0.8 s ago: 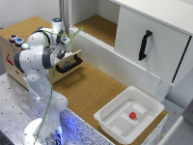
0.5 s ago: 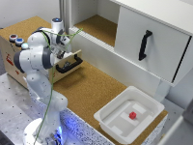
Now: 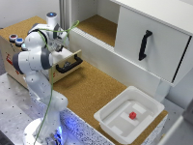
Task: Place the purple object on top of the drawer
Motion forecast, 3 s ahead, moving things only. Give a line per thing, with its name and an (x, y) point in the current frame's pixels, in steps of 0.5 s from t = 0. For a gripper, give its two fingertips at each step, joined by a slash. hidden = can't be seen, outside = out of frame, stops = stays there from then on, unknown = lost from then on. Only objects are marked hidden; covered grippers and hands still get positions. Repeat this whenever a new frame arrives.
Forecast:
gripper: (61, 46)/(57, 45) (53, 33)/(49, 33) (46, 29)/(43, 30) (50, 31)/(47, 32) (51, 27)/(45, 30) (50, 26)/(41, 29) (50, 29)/(40, 31)

